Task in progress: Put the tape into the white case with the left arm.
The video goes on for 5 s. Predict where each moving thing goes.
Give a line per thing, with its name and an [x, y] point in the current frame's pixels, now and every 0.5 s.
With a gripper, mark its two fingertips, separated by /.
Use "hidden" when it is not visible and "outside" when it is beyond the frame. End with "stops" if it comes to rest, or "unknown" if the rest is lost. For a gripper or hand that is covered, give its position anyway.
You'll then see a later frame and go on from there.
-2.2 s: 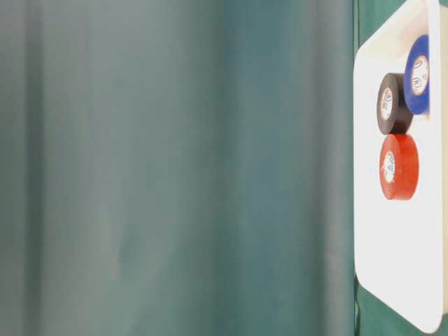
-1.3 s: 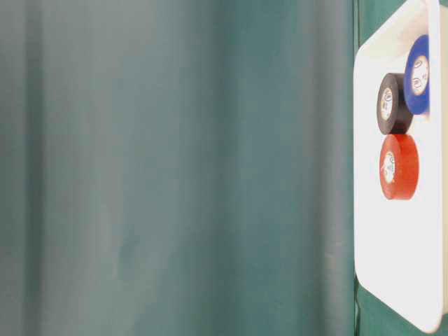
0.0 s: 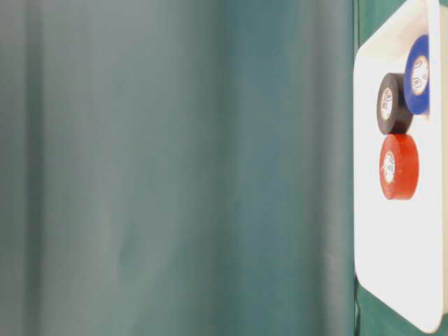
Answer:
yellow tape roll: hidden hidden [400, 307] [381, 270] [371, 244] [383, 237] [402, 238] stops
robot's left gripper: outside outside [354, 309]/[364, 318] [346, 254]/[354, 258] [350, 235]/[359, 237] [340, 231]/[365, 233] [331, 242]/[363, 248] [308, 259]/[338, 269] [307, 309]/[333, 335] outside outside

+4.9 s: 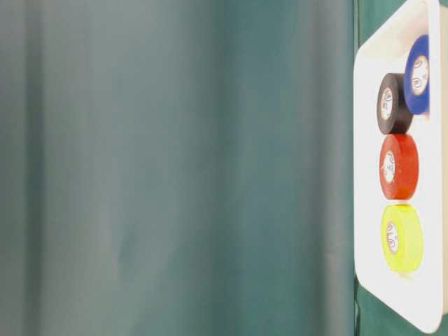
robot's left gripper: outside outside outside outside outside outside outside outside outside [392, 274]/[406, 288] [366, 214]/[377, 219]

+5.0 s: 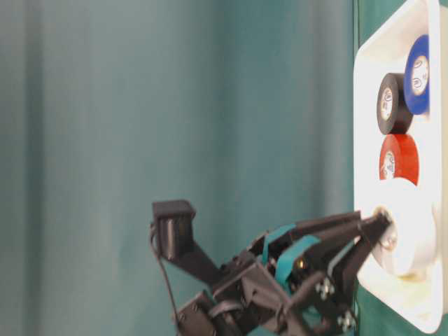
white tape roll: [399, 227] [398, 197] [398, 179] [403, 178] [407, 176] stops
robot's left gripper: [366, 215]/[377, 219] [368, 191]/[379, 192] [369, 174]/[379, 175] [362, 174]/[385, 175] [344, 180]/[377, 183] [313, 225]/[346, 243] [314, 295]/[344, 330] outside outside outside [415, 289]/outside

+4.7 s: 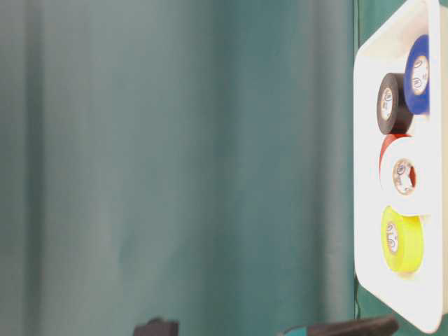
teal tape roll: hidden hidden hidden hidden hidden hidden hidden hidden [413, 263] [401, 256] [388, 249]
robot's left gripper: [387, 323]/outside [440, 281]/outside outside outside outside outside outside outside [418, 265]/[433, 277] [389, 254]/[400, 261] [393, 246]/[405, 253]

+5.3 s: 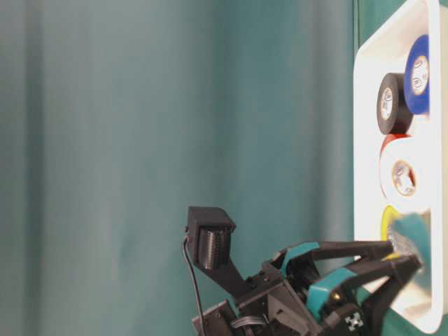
teal tape roll: [413, 251] [427, 251] stops
robot's left gripper: [385, 243]/[415, 260] [371, 238]/[413, 264] [373, 259]/[420, 305] [390, 278]/[436, 326] [370, 307]/outside outside outside outside outside outside outside

